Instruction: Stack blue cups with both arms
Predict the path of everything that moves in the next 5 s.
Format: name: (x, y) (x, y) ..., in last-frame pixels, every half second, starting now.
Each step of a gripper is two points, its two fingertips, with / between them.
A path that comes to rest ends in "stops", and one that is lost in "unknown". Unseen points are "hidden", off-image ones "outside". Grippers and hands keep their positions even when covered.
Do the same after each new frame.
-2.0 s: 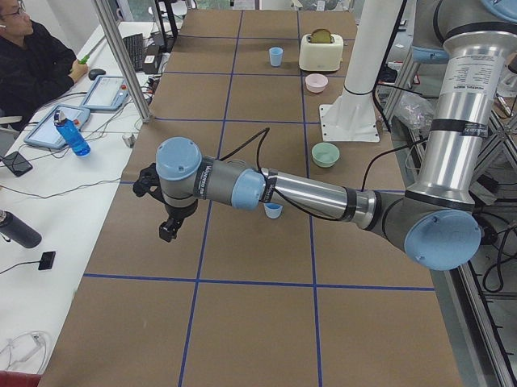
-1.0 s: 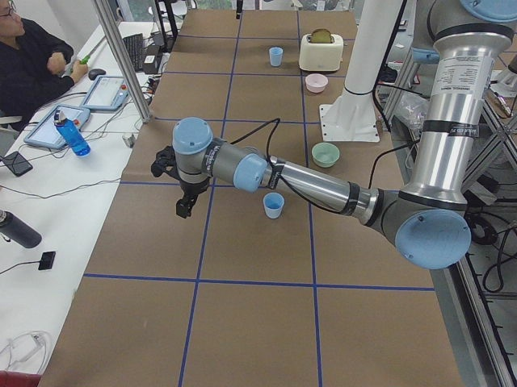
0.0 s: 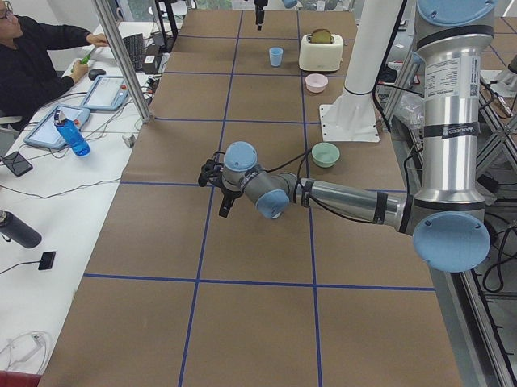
light blue cup: (273, 206) (273, 206) (273, 206) (273, 206) (273, 206) (273, 206) (270, 194) (266, 173) (261, 152) (256, 131) (253, 111)
robot's left gripper: (225, 213)/(234, 191) (234, 209)/(242, 188) (248, 216)/(256, 195) (256, 217)/(264, 198) (260, 218)/(269, 200) (262, 220)/(269, 203) (266, 214)/(268, 209) (268, 206)/(268, 206) (260, 168)/(260, 167) (250, 125)/(250, 124) (249, 111)/(249, 111)
robot's right gripper: (259, 30)/(257, 25) (259, 30)/(258, 25) (259, 30)/(258, 25) (259, 30)/(258, 25) (259, 31)/(257, 25) (259, 31)/(257, 26) (259, 31)/(257, 26) (260, 31)/(258, 26) (260, 36)/(259, 31) (262, 45)/(261, 39) (269, 48)/(268, 43)

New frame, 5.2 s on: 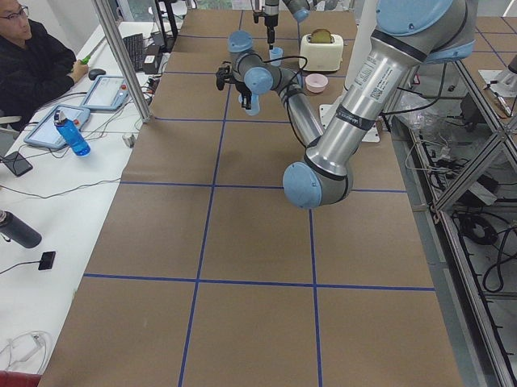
light blue cup: (251, 103) (250, 102) (250, 100) (250, 99) (251, 103) (254, 109) (256, 111) (258, 112) (259, 114) hidden hidden
light blue cup: (275, 56) (275, 56) (275, 56) (274, 53) (259, 46) (241, 37) (237, 35) (233, 33) (230, 33) (234, 53) (239, 68)
robot's left gripper: (249, 109)/(249, 109) (248, 108)/(248, 107) (247, 106)/(247, 105) (247, 104)/(247, 103) (252, 108)/(252, 108) (254, 114)/(254, 114) (256, 118)/(256, 118) (257, 117)/(257, 117) (249, 116)/(251, 102) (226, 130)/(231, 111) (208, 158)/(217, 139)
robot's right gripper: (271, 49)/(269, 44) (274, 53)/(272, 47) (275, 54)/(274, 52) (274, 51)/(274, 51) (260, 44)/(260, 43) (241, 34)/(241, 33) (235, 30)/(235, 29) (234, 29)/(234, 29) (229, 28)/(229, 28) (234, 49)/(234, 48) (248, 72)/(248, 72)

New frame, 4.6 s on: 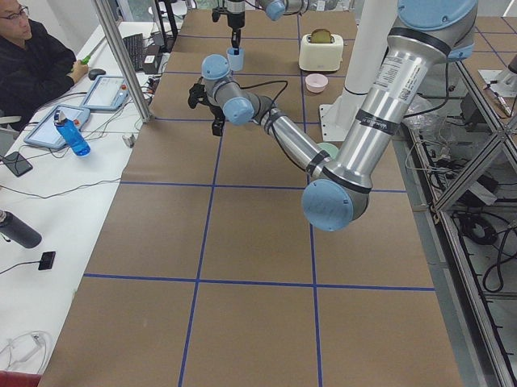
light blue cup: (235, 59) (240, 71) (246, 84) (251, 97) (253, 97) (255, 98) (256, 98) (257, 104) (258, 110) stops
robot's left gripper: (219, 137)/(226, 118) (205, 166)/(215, 146) (203, 182)/(214, 161) (203, 186)/(214, 164) (203, 187)/(214, 166) (203, 188)/(214, 167) stops
robot's right gripper: (237, 56)/(237, 56) (250, 79)/(250, 79) (253, 90)/(253, 90) (252, 93)/(253, 92) (253, 93)/(253, 93) (256, 95)/(256, 95) (257, 95)/(257, 94) (257, 94)/(257, 94) (257, 95)/(258, 92) (254, 91)/(256, 83) (229, 58)/(231, 51)

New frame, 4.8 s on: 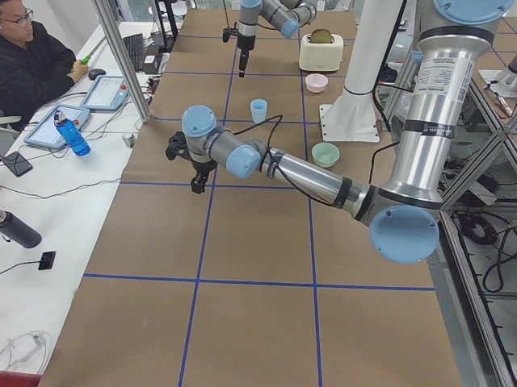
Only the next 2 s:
robot's left gripper: (202, 190)/(213, 169) (195, 201)/(208, 179) (185, 230)/(200, 206) (180, 251)/(197, 226) (180, 254)/(197, 228)
robot's right gripper: (241, 76)/(243, 68) (221, 38)/(223, 31) (224, 12)/(223, 4) (231, 5)/outside (233, 9)/(233, 3)

